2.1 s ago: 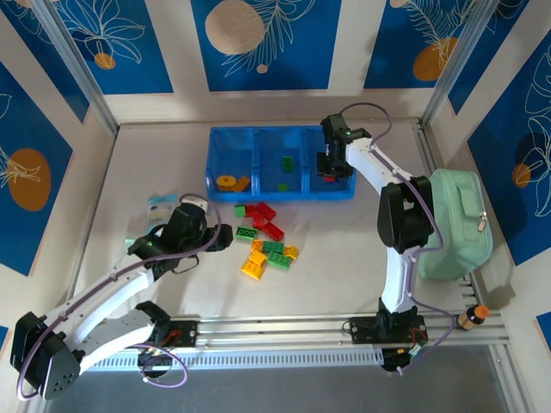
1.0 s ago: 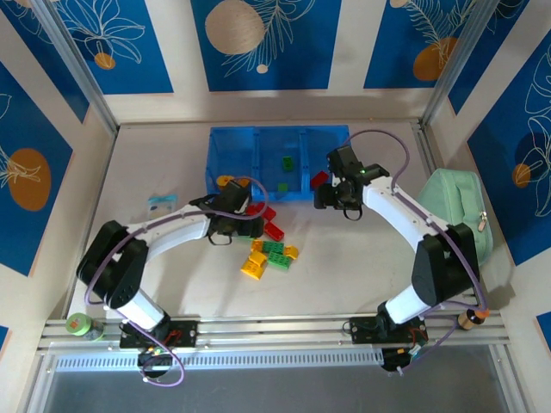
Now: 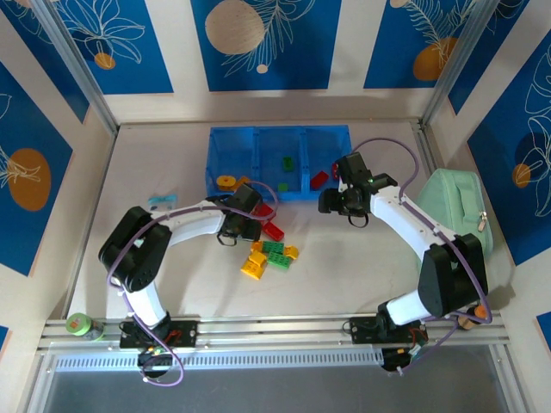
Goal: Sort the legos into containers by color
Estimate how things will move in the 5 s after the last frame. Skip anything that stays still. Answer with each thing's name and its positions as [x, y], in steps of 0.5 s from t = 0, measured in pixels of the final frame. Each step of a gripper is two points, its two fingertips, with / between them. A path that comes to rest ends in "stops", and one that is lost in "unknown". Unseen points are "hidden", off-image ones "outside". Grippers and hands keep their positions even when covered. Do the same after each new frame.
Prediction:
robot's left gripper: [238, 232]/[254, 235] [241, 227]/[248, 228] [271, 185]/[277, 186] [271, 162]/[285, 166] [258, 168]/[280, 173] [234, 215]/[255, 218] [222, 224]/[244, 225] [218, 224]/[240, 226] [217, 224]/[240, 226] [215, 224]/[237, 226] [209, 221]/[231, 224]
robot's right gripper: [326, 207]/[347, 208] [328, 207]/[349, 209] [332, 210]/[353, 212] [331, 214]/[351, 217] [305, 229]/[324, 225] [278, 262]/[292, 249] [272, 267]/[284, 253] [275, 265]/[286, 251] [275, 268]/[285, 255] [278, 267]/[284, 260] [278, 217]/[285, 212]

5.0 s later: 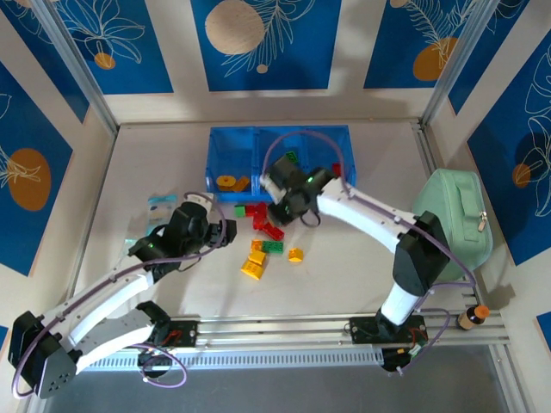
small red brick: [251, 211] [251, 211] [251, 211] [251, 211] [251, 211] [250, 211] [250, 211] [247, 211] [241, 214] [234, 224] [238, 226]
robot's left gripper: [209, 221]/[232, 224] [204, 232]/[227, 233] [204, 235]/[226, 237] [215, 225]/[238, 227] [225, 213]/[245, 212] [230, 209]/[246, 207] [232, 206]/[246, 205] [230, 211]/[239, 210] [228, 212]/[236, 211] [214, 226]/[227, 224] [211, 227]/[228, 225]
robot's right gripper: [277, 219]/[284, 214] [281, 178]/[289, 175] [283, 167]/[291, 164] [284, 163]/[303, 157] [300, 186]/[319, 181] [317, 197]/[335, 195] [321, 202]/[338, 200] [321, 202]/[337, 200] [320, 202]/[336, 200] stops

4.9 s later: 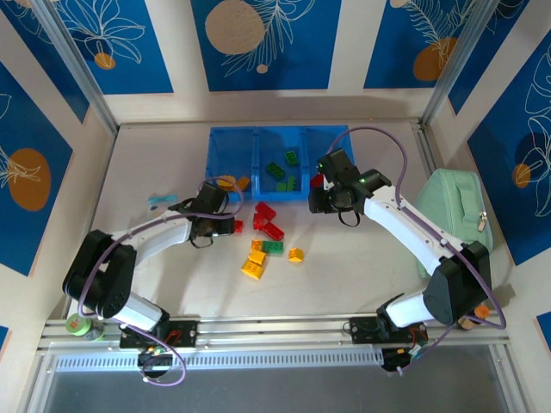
robot's left gripper: [212, 227]/[228, 225] [211, 228]/[227, 226] [211, 229]/[226, 227] [217, 224]/[228, 223] [220, 216]/[228, 215] [246, 175]/[255, 174] [269, 165]/[277, 165] [265, 158]/[286, 159] [232, 182]/[255, 185] [206, 217]/[230, 217] [203, 217]/[227, 216]
robot's right gripper: [317, 204]/[332, 202] [315, 204]/[331, 202] [316, 207]/[331, 205] [315, 209]/[331, 207] [315, 209]/[331, 207] [327, 213]/[343, 213] [326, 218]/[342, 218] [314, 224]/[332, 223] [286, 238]/[305, 233] [271, 253]/[290, 248] [284, 240]/[300, 237]

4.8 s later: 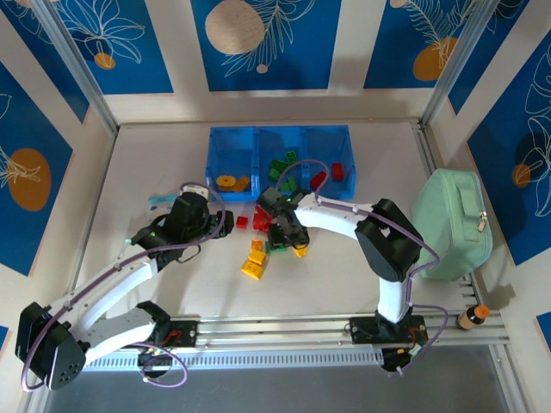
long green brick: [275, 246] [277, 244] [279, 242] [279, 241] [278, 240] [288, 237] [295, 234] [297, 234] [298, 224] [293, 199] [288, 178]
robot's left gripper: [203, 217]/[228, 217] [203, 217]/[227, 217] [198, 218]/[222, 217] [197, 219]/[221, 218] [196, 220]/[220, 220] [195, 222]/[220, 221] [195, 221]/[220, 221] [194, 221]/[219, 221] [194, 221]/[218, 220] [193, 222]/[217, 221] [189, 227]/[214, 226]
robot's right gripper: [279, 245]/[297, 242] [289, 237]/[307, 235] [280, 235]/[301, 231] [271, 238]/[292, 235] [271, 239]/[292, 236] [284, 233]/[304, 232] [285, 231]/[315, 230] [287, 235]/[313, 234] [292, 236]/[309, 235] [283, 194]/[300, 194] [280, 178]/[297, 177]

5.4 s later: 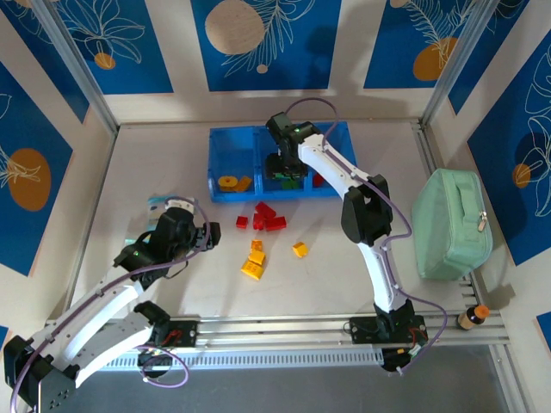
yellow brick: [257, 256] [257, 256] [257, 256] hidden hidden hidden hidden hidden hidden [229, 182] hidden
robot's left gripper: [189, 227]/[213, 226] [194, 230]/[218, 230] [212, 238]/[236, 241] [242, 248]/[264, 256] [250, 252]/[267, 258] [250, 251]/[260, 255] [237, 213]/[248, 215] [225, 180]/[236, 180] [227, 173]/[237, 173] [227, 167]/[239, 167] [219, 176]/[241, 177]
robot's right gripper: [275, 175]/[296, 174] [276, 173]/[301, 171] [295, 189]/[320, 189] [303, 206]/[328, 207] [307, 206]/[332, 208] [310, 208]/[334, 210] [310, 207]/[334, 209] [312, 209]/[336, 211] [313, 212]/[337, 214] [311, 213]/[335, 215] [295, 228]/[322, 225]

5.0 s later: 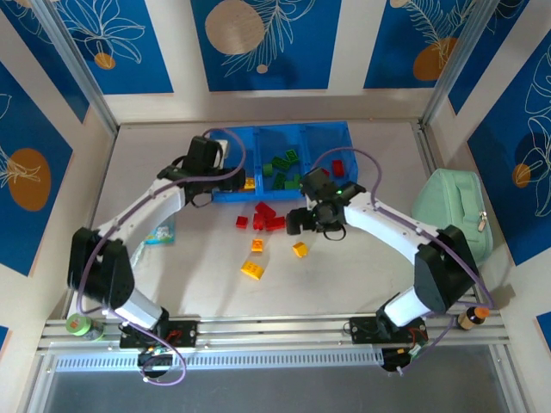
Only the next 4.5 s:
small yellow brick: [300, 250] [300, 251] hidden hidden hidden [235, 153] stops
robot's left gripper: [219, 177]/[241, 178] [209, 221]/[231, 223] [202, 229]/[224, 229] [200, 238]/[221, 238] [191, 247]/[213, 246] [209, 255]/[230, 259] [240, 263]/[261, 273] [244, 265]/[262, 273] [247, 264]/[263, 271] [241, 240]/[258, 245]
robot's right gripper: [295, 229]/[321, 225] [292, 259]/[314, 252] [295, 254]/[302, 251] [260, 213]/[268, 210] [238, 177]/[250, 173] [246, 183]/[272, 175] [288, 191]/[315, 188] [300, 198]/[327, 197] [300, 201]/[326, 201] [300, 202]/[326, 202]

